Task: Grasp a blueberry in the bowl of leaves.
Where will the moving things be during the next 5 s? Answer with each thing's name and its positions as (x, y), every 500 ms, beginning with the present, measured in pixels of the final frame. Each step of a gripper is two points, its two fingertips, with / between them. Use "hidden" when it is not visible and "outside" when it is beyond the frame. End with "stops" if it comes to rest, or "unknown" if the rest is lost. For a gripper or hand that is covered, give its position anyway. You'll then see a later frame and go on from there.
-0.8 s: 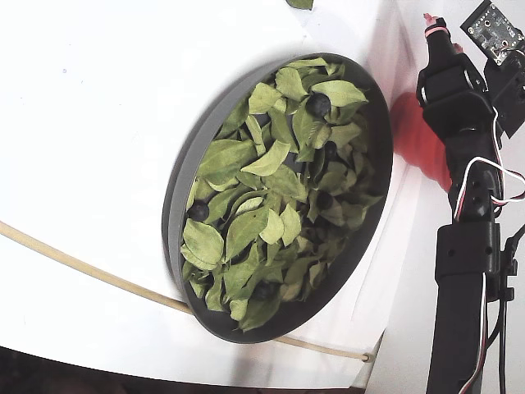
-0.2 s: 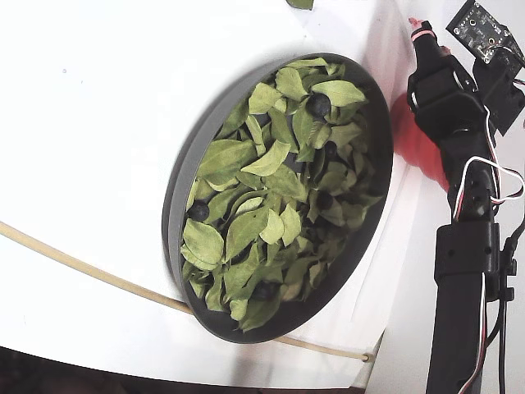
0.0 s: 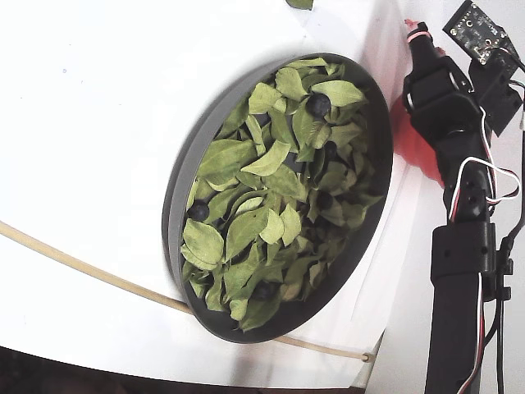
gripper: (437, 49)/(428, 37) (424, 59)/(415, 47) (429, 69)/(420, 57) (434, 83)/(425, 70) (430, 108)/(421, 95) (390, 138)/(380, 127) (389, 146)/(378, 135) (367, 148)/(356, 137) (346, 143)/(335, 133) (348, 127)/(335, 114) (343, 115)/(331, 102)

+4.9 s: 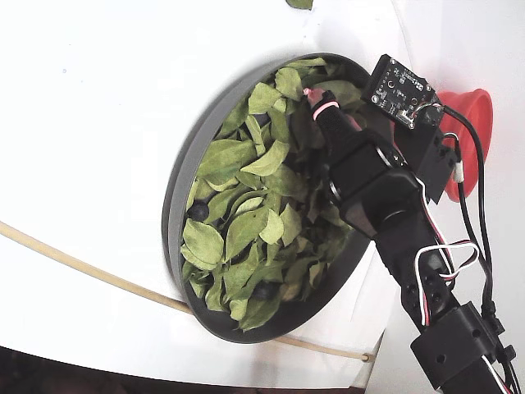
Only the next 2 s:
gripper: (342, 117)/(329, 104) (331, 116)/(318, 103) (328, 107)/(317, 96) (328, 107)/(320, 100) (336, 111)/(328, 103)

